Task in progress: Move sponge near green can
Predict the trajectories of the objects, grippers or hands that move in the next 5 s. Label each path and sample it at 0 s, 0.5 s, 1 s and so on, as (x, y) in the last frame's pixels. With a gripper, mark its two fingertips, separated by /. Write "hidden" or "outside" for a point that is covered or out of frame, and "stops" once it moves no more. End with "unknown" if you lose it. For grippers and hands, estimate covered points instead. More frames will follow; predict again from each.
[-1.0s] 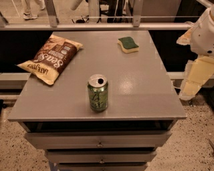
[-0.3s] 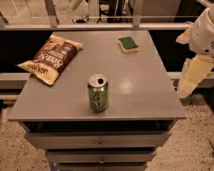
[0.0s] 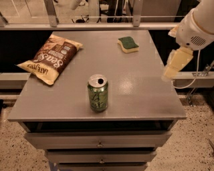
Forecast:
green and yellow sponge: (128, 45) (128, 45) (128, 45) (128, 45) (128, 45) (128, 44) (127, 43) (126, 44) (125, 50) (121, 64) (115, 75)
robot gripper with yellow fingers: (166, 79)/(169, 34) (151, 65)/(163, 30) (139, 54)/(156, 29) (132, 53)/(147, 32) (125, 53)/(138, 34) (121, 52)/(131, 36) (123, 50)/(129, 38) (125, 51)/(127, 40) (127, 58)/(129, 46) (125, 74)/(124, 58) (118, 85)/(116, 68)

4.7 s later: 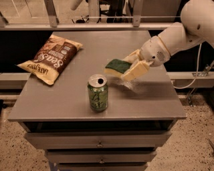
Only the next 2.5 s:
green and yellow sponge: (119, 69) (113, 78) (113, 85) (115, 91) (117, 95) (117, 95)
robot gripper with yellow fingers: (123, 79)/(121, 62) (116, 89)/(113, 71) (115, 96)/(111, 76) (119, 103)/(111, 78) (129, 107)/(116, 69) (143, 97)/(132, 58)

